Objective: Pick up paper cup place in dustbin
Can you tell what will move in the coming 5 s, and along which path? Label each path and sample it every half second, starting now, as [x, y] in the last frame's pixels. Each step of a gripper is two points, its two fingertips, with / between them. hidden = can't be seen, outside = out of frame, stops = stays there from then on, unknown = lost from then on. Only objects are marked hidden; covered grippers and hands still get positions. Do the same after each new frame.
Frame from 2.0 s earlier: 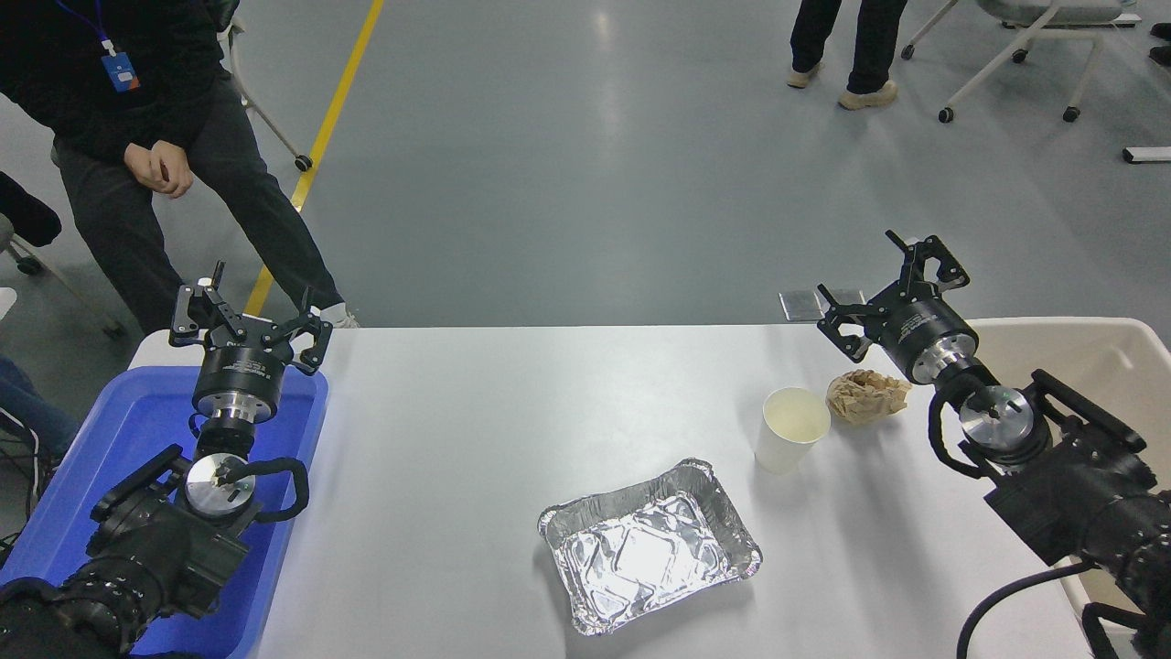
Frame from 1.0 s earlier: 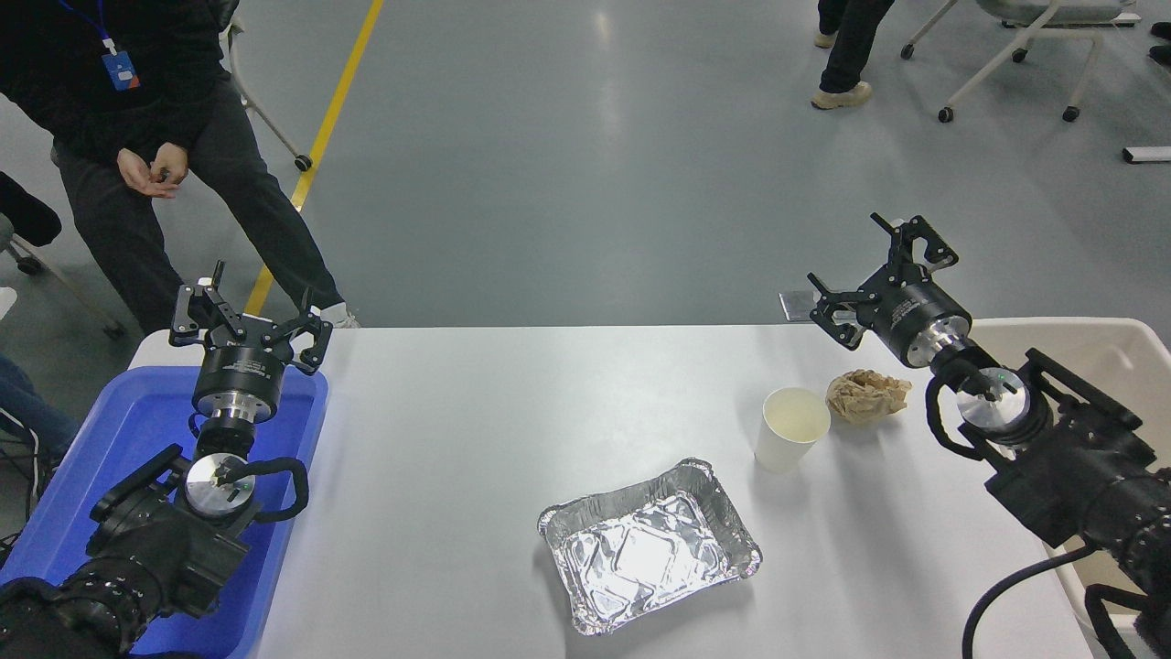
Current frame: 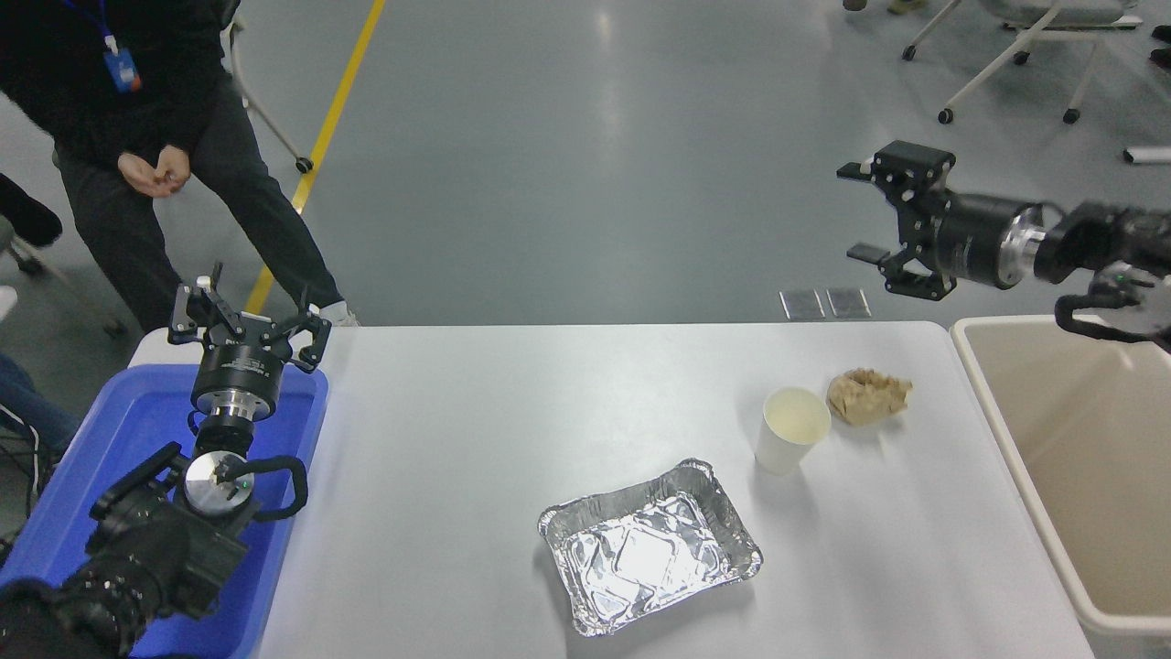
robot's right gripper: [842, 172]/[846, 249] [857, 195]/[904, 252] [816, 255]/[895, 279] [783, 349]/[874, 346] [788, 393]/[878, 389] [810, 365]/[892, 352] [789, 352]/[861, 338] [782, 387]/[850, 378] [797, 407]/[865, 396] [802, 413]/[860, 404] [815, 422]/[837, 418]

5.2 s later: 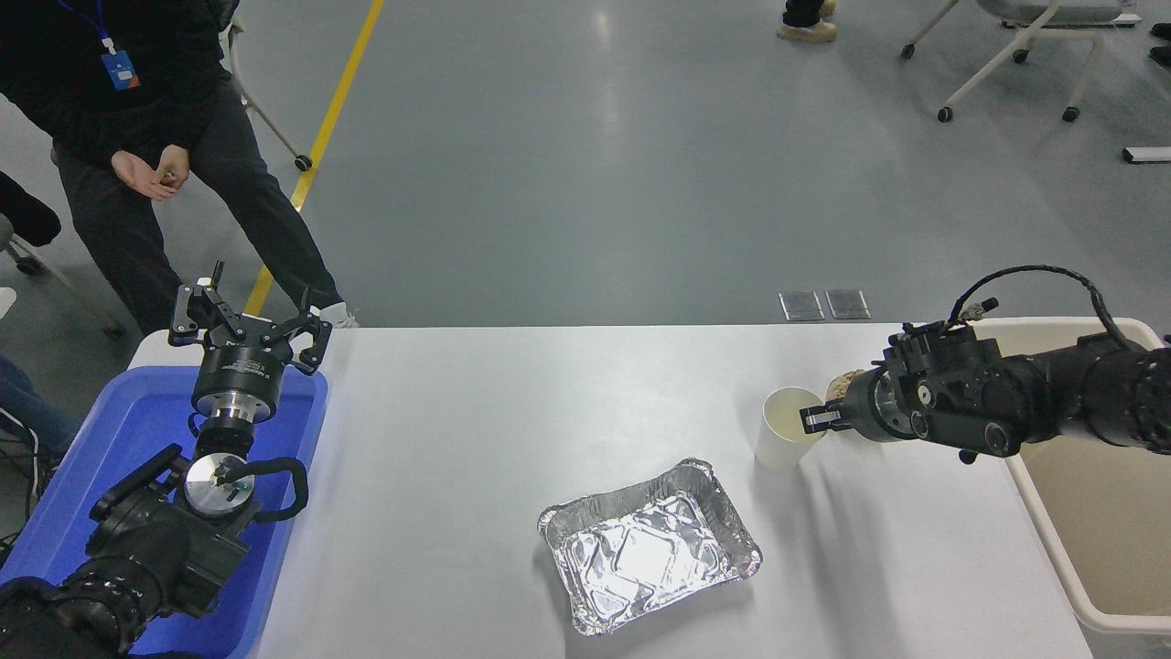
white paper cup: [789, 428] [786, 413] [801, 371] [837, 297] [937, 187] [1131, 129] [1169, 223] [1166, 339] [1145, 412] [1120, 438] hidden
robot's right gripper: [824, 419]/[826, 419] [815, 412]/[815, 412] [832, 351]/[832, 351] [867, 269]/[867, 269] [992, 174]/[992, 174] outside outside outside [1159, 460]/[1159, 460] [1139, 438]/[1126, 509] [1082, 422]/[1066, 489]

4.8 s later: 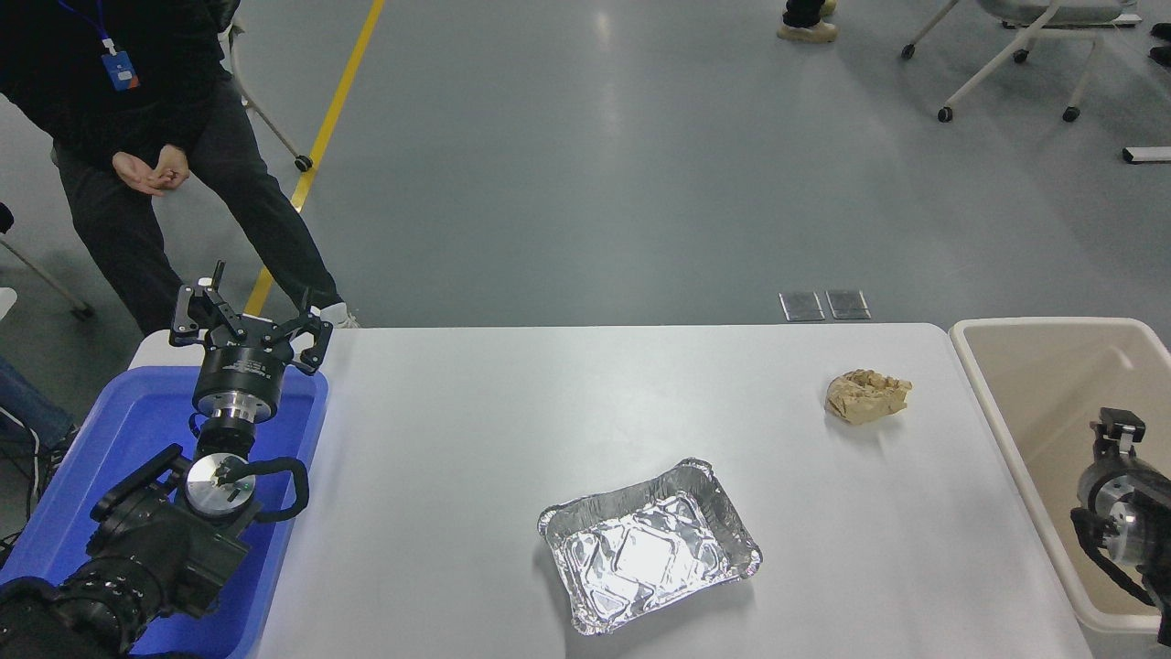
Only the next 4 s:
robot's right gripper: [1109, 432]/[1097, 501] [1072, 405]/[1053, 472] [1056, 342]/[1034, 408] [1043, 231]/[1004, 298] [1026, 119]/[975, 193] [946, 99]/[922, 177] [837, 134]/[853, 201] [744, 222]/[794, 261] [719, 340]/[787, 351]

